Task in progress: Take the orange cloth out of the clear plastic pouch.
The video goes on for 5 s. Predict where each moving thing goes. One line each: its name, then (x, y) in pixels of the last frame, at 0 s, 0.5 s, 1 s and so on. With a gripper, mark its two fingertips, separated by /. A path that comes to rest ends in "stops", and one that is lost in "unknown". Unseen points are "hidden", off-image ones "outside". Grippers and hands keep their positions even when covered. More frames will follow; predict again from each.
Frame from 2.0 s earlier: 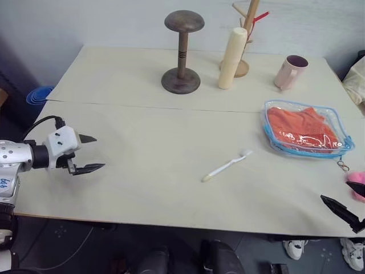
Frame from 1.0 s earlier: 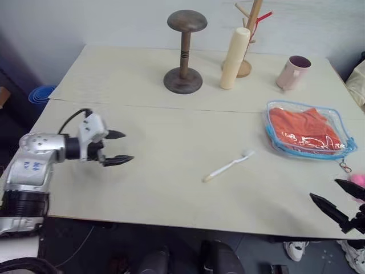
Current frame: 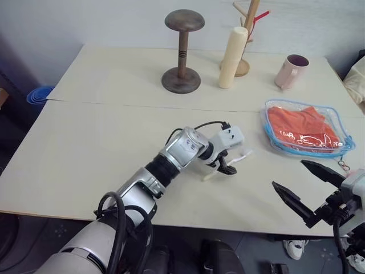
white toothbrush: (228, 166) (192, 162) (125, 155) (87, 163) (73, 166) (61, 168) (61, 168) (63, 166) (67, 162) stops
clear plastic pouch with blue trim: (307, 129) (304, 128) (299, 126) (298, 125) (296, 123) (295, 122) (271, 124) (218, 128) (202, 130) stops
orange cloth: (302, 129) (299, 128) (294, 126) (292, 124) (291, 122) (290, 120) (266, 123) (214, 127) (201, 129) stops
pink plush keychain: (360, 186) hidden (358, 178) (357, 177) (356, 176) (355, 175) (347, 167) (304, 157) (285, 154) (284, 155) (268, 159)
left gripper: (237, 172)/(229, 154) (197, 162)/(195, 157) (128, 155)/(129, 151) (121, 167)/(121, 154) (141, 178)/(143, 153) (164, 186)/(167, 152) (157, 186)/(158, 154) (149, 186)/(150, 154) (152, 183)/(153, 152) (162, 181)/(166, 148) (169, 177)/(173, 144)
right gripper: (271, 182)/(301, 161) (249, 177)/(271, 153) (211, 174)/(222, 144) (231, 168)/(240, 139) (260, 158)/(268, 132) (282, 149)/(290, 127) (259, 148)/(265, 139) (207, 153)/(213, 147) (202, 155)/(210, 141) (243, 151)/(260, 135) (265, 156)/(286, 151)

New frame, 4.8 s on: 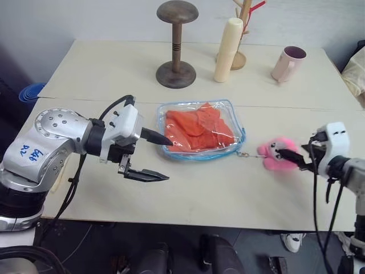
clear plastic pouch with blue trim: (201, 130) (201, 130) (201, 130) (201, 130) (201, 130) (203, 130) (204, 130) (206, 129) (209, 128) (209, 130) (212, 131)
orange cloth: (199, 128) (199, 128) (200, 129) (201, 130) (201, 130) (201, 130) (201, 130) (203, 128) (206, 127) (206, 129) (209, 129)
pink plush keychain: (279, 154) (252, 167) (225, 174) (225, 173) (231, 172) (232, 173) (224, 170) (182, 158) (142, 150) (135, 152) (137, 152)
left gripper: (169, 178)/(173, 144) (168, 176)/(172, 143) (176, 177)/(178, 146) (208, 184)/(210, 156) (221, 186)/(224, 159) (222, 175)/(222, 161) (214, 167)/(213, 162) (170, 159)/(169, 156) (130, 154)/(128, 150) (120, 160)/(112, 149) (162, 160)/(161, 138)
right gripper: (275, 151)/(301, 146) (250, 165)/(265, 158) (219, 173)/(226, 161) (217, 158)/(225, 135) (245, 151)/(248, 126) (247, 153)/(244, 133) (240, 149)/(237, 140) (242, 147)/(240, 144) (244, 152)/(241, 146) (252, 170)/(251, 146) (241, 184)/(247, 156)

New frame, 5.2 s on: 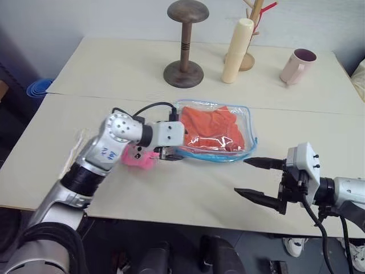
white toothbrush: (72, 158) (72, 158) (72, 158) (72, 158) (72, 158) (65, 163) stops
clear plastic pouch with blue trim: (214, 131) (216, 130) (217, 132) (218, 132) (217, 131) (216, 130) (213, 126) (218, 130) (223, 134) (225, 137) (221, 134)
orange cloth: (210, 129) (213, 129) (214, 132) (215, 132) (214, 130) (212, 129) (209, 127) (215, 134) (221, 141) (227, 155) (236, 174)
pink plush keychain: (139, 153) (143, 152) (146, 154) (147, 154) (148, 154) (149, 155) (153, 156) (157, 157) (160, 158) (161, 158) (164, 157)
left gripper: (184, 158)/(188, 133) (195, 146)/(194, 142) (201, 143)/(200, 140) (204, 140)/(202, 137) (204, 139)/(202, 136) (205, 136)/(203, 133) (210, 138)/(208, 134) (206, 137)/(204, 134) (202, 137)/(200, 135) (199, 135)/(198, 133) (194, 134)/(192, 132)
right gripper: (234, 189)/(243, 161) (234, 189)/(245, 162) (225, 166)/(228, 161) (218, 155)/(222, 148) (213, 159)/(227, 136) (215, 155)/(226, 133) (200, 152)/(209, 130) (206, 154)/(213, 141) (213, 157)/(217, 151) (223, 166)/(227, 164) (241, 186)/(244, 184)

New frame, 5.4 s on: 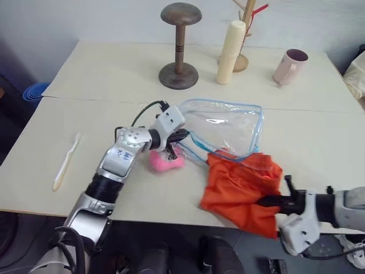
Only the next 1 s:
clear plastic pouch with blue trim: (218, 132) (209, 136) (212, 146)
orange cloth: (242, 190) (289, 167) (312, 147)
pink plush keychain: (167, 157) (163, 168) (160, 177)
left gripper: (189, 134)/(188, 131) (186, 151)/(184, 147) (192, 166)/(189, 156)
right gripper: (255, 203)/(258, 200) (288, 181)/(291, 178) (297, 163)/(300, 152)

